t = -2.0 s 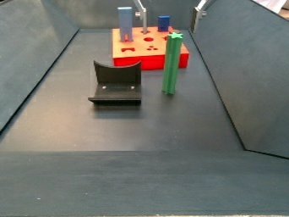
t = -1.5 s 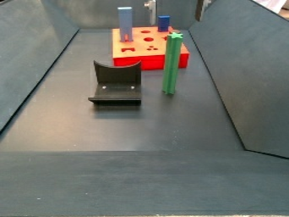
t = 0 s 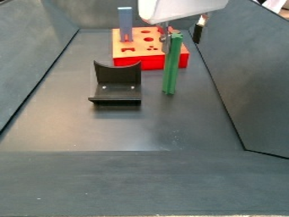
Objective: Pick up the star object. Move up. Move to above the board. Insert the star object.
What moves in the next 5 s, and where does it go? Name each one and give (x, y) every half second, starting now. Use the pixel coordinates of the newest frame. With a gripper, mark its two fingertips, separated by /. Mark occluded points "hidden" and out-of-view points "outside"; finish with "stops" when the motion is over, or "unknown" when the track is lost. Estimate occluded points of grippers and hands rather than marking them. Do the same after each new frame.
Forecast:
green star peg: (172, 64) (173, 64) (175, 63) (176, 64) (179, 63) (182, 53) (184, 35) (187, 10) (190, 1) (177, 0) hidden
gripper: (167, 51)/(194, 42) (167, 51)/(194, 42) (171, 49)/(183, 45) (172, 50)/(184, 46) (175, 50)/(187, 46) (177, 39)/(189, 36) (180, 15)/(194, 13) outside outside outside outside

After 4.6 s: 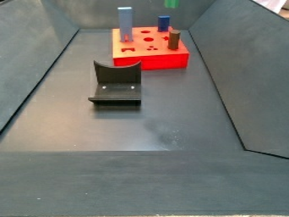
green star peg: (174, 0) hidden hidden (172, 0) (171, 1) (170, 3) (170, 8) (169, 13) stops

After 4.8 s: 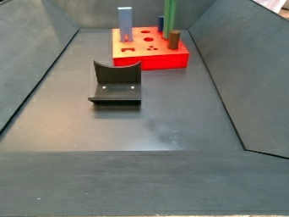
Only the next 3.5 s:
green star peg: (169, 13) (170, 14) (169, 15) (167, 22) (166, 29) (165, 31) (165, 31) (170, 30)
gripper: outside outside outside (164, 9)/(173, 11) (164, 15)/(172, 18) (163, 17)/(172, 19) (163, 17)/(172, 19) (168, 16)/(178, 19)

